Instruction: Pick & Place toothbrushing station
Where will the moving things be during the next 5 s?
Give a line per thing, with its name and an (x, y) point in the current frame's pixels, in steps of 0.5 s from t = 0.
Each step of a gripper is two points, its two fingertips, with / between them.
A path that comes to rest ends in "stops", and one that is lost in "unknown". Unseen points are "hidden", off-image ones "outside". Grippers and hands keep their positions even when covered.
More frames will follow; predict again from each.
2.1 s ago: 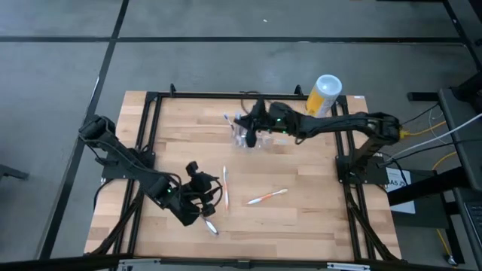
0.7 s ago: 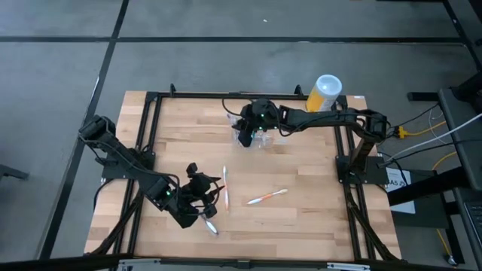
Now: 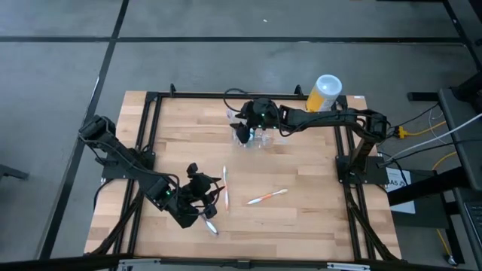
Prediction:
orange and white toothbrush: (226, 188) (226, 188) (226, 188) (228, 188) (235, 188) (238, 189) (245, 186) (268, 156) (273, 140) (271, 132) (271, 135)
robot's left gripper: (221, 179)/(225, 186) (203, 181)/(208, 185) (216, 182)/(221, 184) (218, 177)/(223, 178) (233, 177)/(236, 177) (237, 174)/(240, 174) (247, 175)/(247, 175) (275, 150)/(275, 150) (278, 123)/(278, 123) (275, 123)/(275, 123) (271, 122)/(273, 124)
robot's right gripper: (231, 125)/(236, 116) (232, 162)/(236, 154) (248, 209)/(252, 199) (261, 213)/(266, 204) (273, 213)/(279, 204) (278, 213)/(284, 205) (287, 196)/(291, 189) (313, 191)/(313, 180) (314, 191)/(314, 180) stops

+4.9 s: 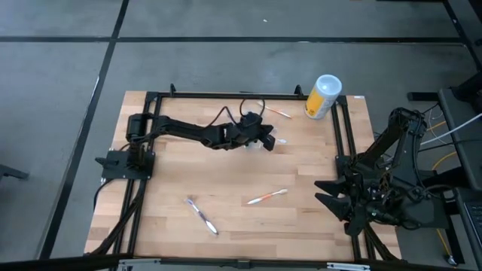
purple and white toothbrush: (203, 216) (203, 216) hidden hidden hidden (203, 214) (216, 186) (222, 148) (236, 127) (244, 122) (243, 124)
robot's left gripper: (272, 127)/(273, 128) (258, 115)/(264, 120) (211, 184)/(218, 187) (192, 210)/(200, 210) (195, 210)/(203, 210) (202, 207)/(206, 207) (222, 181)/(222, 181) (222, 130)/(222, 130) (240, 122)/(240, 122) (244, 112)/(244, 112) (245, 120)/(245, 121)
robot's right gripper: (316, 194)/(315, 182) (316, 194)/(315, 183) (316, 191)/(316, 180) (317, 191)/(316, 179) (317, 191)/(317, 180) (319, 187)/(318, 177) (315, 181)/(315, 172) (314, 180)/(315, 170) (314, 180)/(315, 170) (315, 181)/(315, 172) (316, 176)/(316, 169)

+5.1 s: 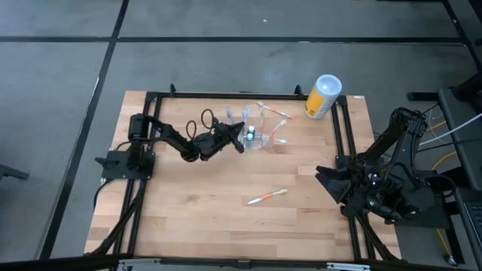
robot's left gripper: (245, 123)/(245, 123) (239, 128)/(240, 128) (236, 129)/(241, 133) (239, 175)/(240, 180) (254, 196)/(255, 203) (255, 199)/(256, 205) (253, 203)/(254, 203) (253, 201)/(253, 201) (254, 197)/(256, 203) (253, 201)/(255, 207) (251, 201)/(253, 207)
robot's right gripper: (316, 175)/(317, 168) (315, 174)/(315, 167) (313, 179)/(313, 171) (293, 205)/(294, 198) (297, 220)/(299, 214) (298, 221)/(300, 216) (297, 218)/(299, 212) (296, 218)/(298, 212) (293, 222)/(295, 216) stops

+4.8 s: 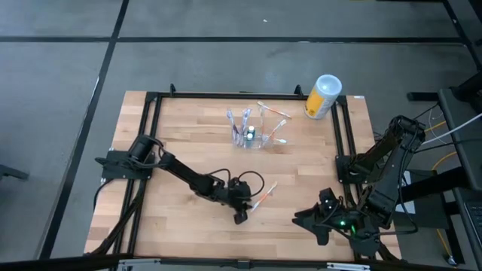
orange and white toothbrush: (263, 198) (263, 198) (263, 198) (263, 198) hidden hidden (258, 200) (252, 194) (244, 187) stops
robot's left gripper: (250, 200)/(251, 207) (254, 205)/(254, 212) (267, 218)/(266, 225) (259, 213)/(259, 219) (270, 204)/(270, 211) (253, 192)/(254, 199) (263, 199)/(264, 205) (257, 211)/(259, 217) (248, 193)/(250, 200) (241, 177)/(245, 183) (243, 181)/(247, 187)

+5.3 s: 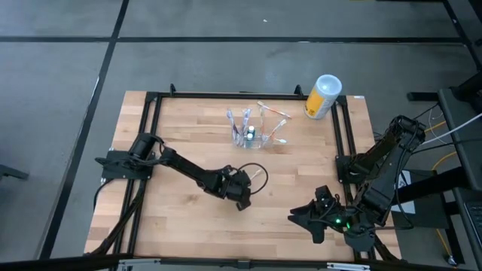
orange and white toothbrush: (245, 184) (246, 183) (251, 178) (262, 167) (267, 168) (265, 175) (264, 178) (263, 178) (264, 179) hidden hidden
robot's left gripper: (242, 184)/(245, 189) (241, 183)/(243, 186) (247, 184)/(247, 185) (259, 170)/(260, 170) (262, 172)/(262, 173) (261, 179)/(261, 179) (260, 183)/(260, 183) (260, 183)/(260, 183) (241, 150)/(243, 157) (212, 145)/(215, 154) (216, 165)/(218, 174)
robot's right gripper: (288, 217)/(290, 211) (288, 217)/(290, 211) (285, 212)/(287, 207) (280, 205)/(282, 199) (275, 186)/(276, 179) (269, 178)/(271, 170) (269, 172)/(270, 168) (269, 170)/(269, 170) (269, 171)/(269, 170) (270, 146)/(271, 145) (273, 120)/(273, 120)

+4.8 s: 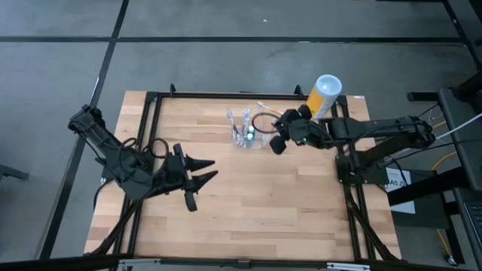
robot's left gripper: (215, 162)/(218, 170) (216, 166)/(218, 174) (212, 171)/(214, 180) (212, 172)/(214, 181) (212, 173)/(214, 181) (209, 163)/(213, 171) (209, 147)/(214, 153) stops
robot's right gripper: (273, 125)/(273, 124) (269, 122)/(269, 122) (265, 131)/(265, 131) (263, 133)/(268, 129) (271, 109)/(276, 106) (285, 72)/(289, 69) (282, 68)/(286, 63) (276, 87)/(280, 83) (274, 102)/(277, 99) (271, 105)/(274, 100) (271, 110)/(274, 106)

